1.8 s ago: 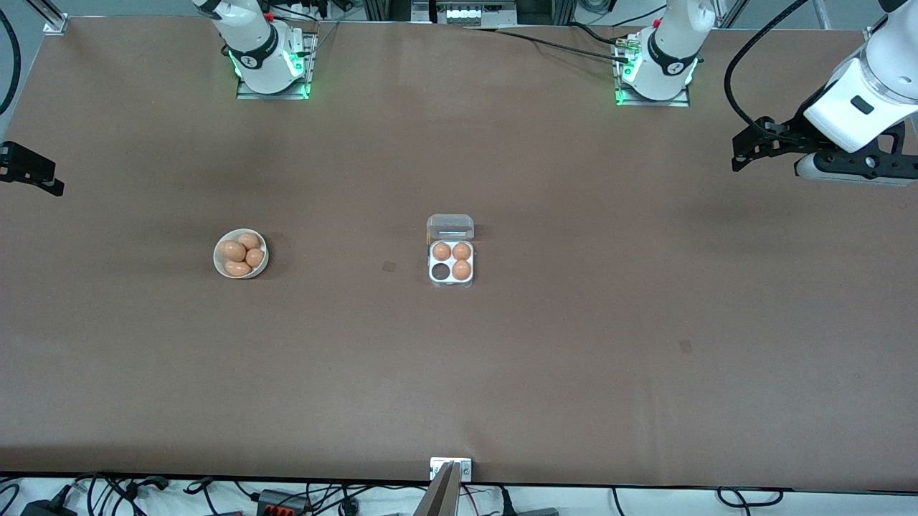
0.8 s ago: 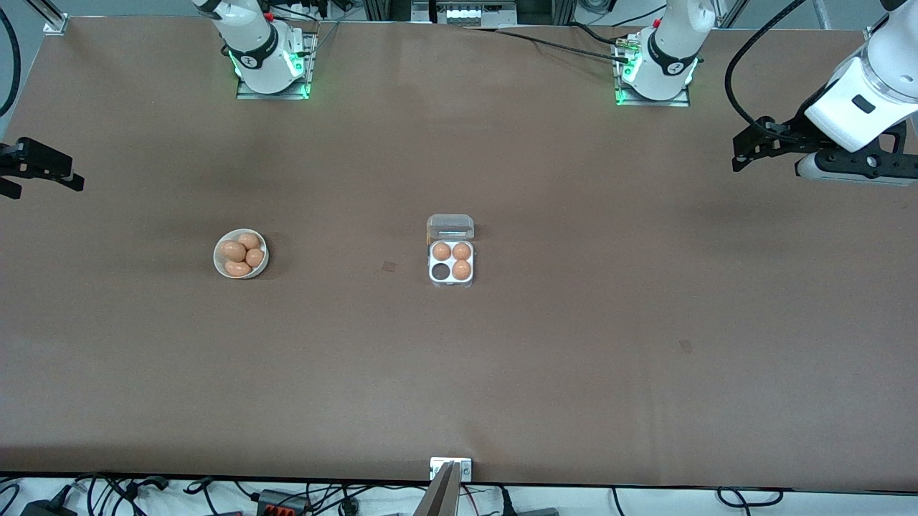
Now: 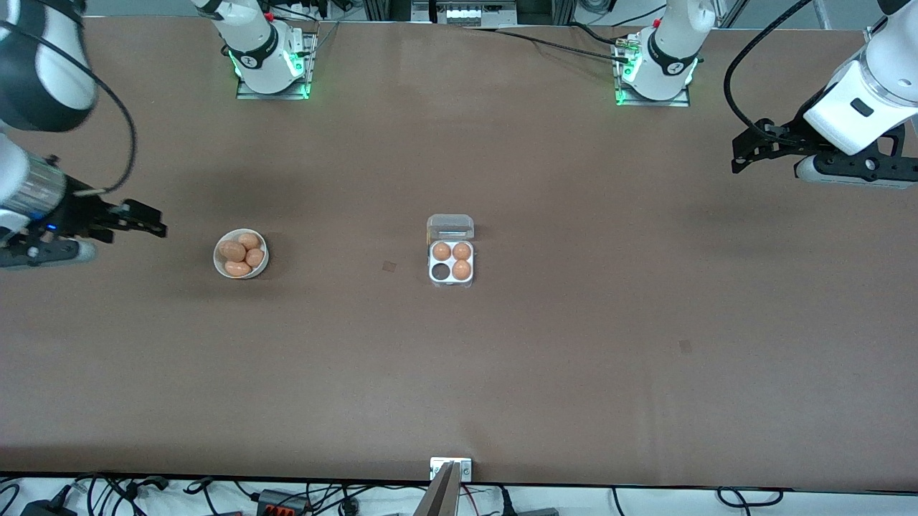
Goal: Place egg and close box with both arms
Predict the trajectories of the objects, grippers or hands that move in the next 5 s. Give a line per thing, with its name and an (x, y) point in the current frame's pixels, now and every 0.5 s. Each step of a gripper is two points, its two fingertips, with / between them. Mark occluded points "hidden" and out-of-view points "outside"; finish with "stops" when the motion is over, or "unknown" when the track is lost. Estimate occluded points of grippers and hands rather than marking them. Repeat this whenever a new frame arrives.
brown egg: (235, 251) (235, 251) (235, 251) (235, 251) (235, 251) (235, 251) (235, 251) (235, 251) (235, 251) (244, 255) (296, 250)
robot's right gripper: (114, 238)/(162, 233) (172, 269)/(214, 266) (195, 256)/(234, 255) (202, 249)/(240, 249) (204, 250)/(242, 250) (211, 250)/(241, 251) (220, 251)/(248, 252) (224, 253)/(247, 254) (226, 253)/(244, 254) (225, 262)/(244, 263) (273, 261)/(294, 259)

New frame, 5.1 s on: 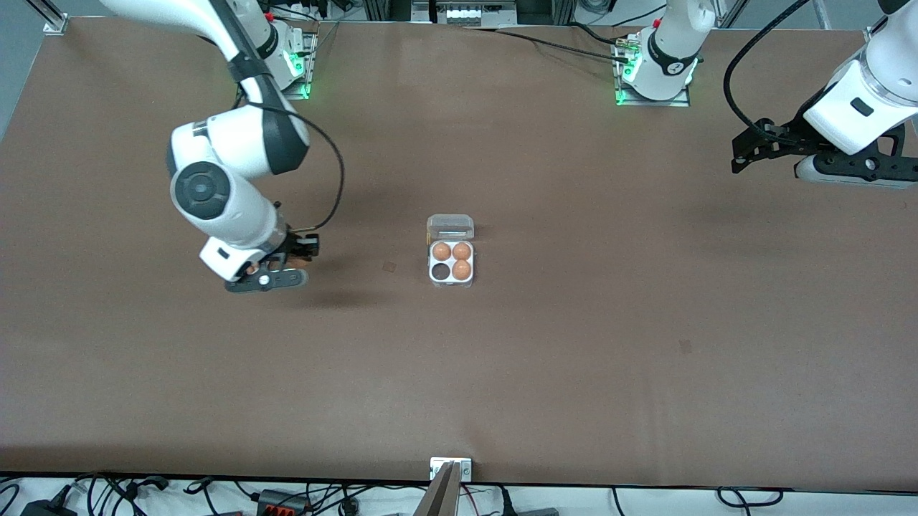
brown egg: (307, 248) hidden hidden hidden hidden hidden hidden hidden hidden hidden (440, 271)
robot's right gripper: (283, 260)/(305, 257) (344, 266)/(365, 260) (400, 279)/(421, 272) (416, 282)/(435, 274) (428, 275)/(446, 267) (426, 275)/(444, 267) (426, 275)/(444, 268) (426, 275)/(447, 268) (420, 278)/(444, 270) (386, 281)/(417, 274) (307, 298)/(352, 295)

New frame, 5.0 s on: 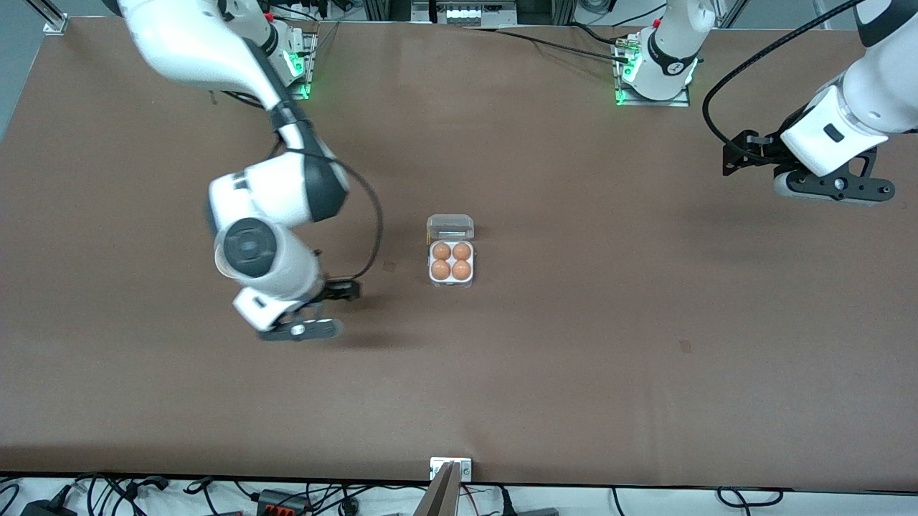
robot's left gripper: (725, 170)/(775, 175) (732, 165)/(739, 166) (616, 154)/(616, 154) (495, 165)/(496, 166) (452, 194)/(452, 194) (445, 223)/(445, 223) (450, 239)/(451, 239) (493, 210)/(494, 210) (540, 184)/(563, 190) (635, 186)/(691, 194) (735, 185)/(795, 188)
robot's right gripper: (301, 299)/(347, 297) (194, 300)/(242, 303) (107, 278)/(158, 281) (34, 239)/(90, 244) (57, 234)/(112, 234) (63, 243)/(118, 242) (84, 244)/(137, 241) (82, 225)/(135, 231) stops

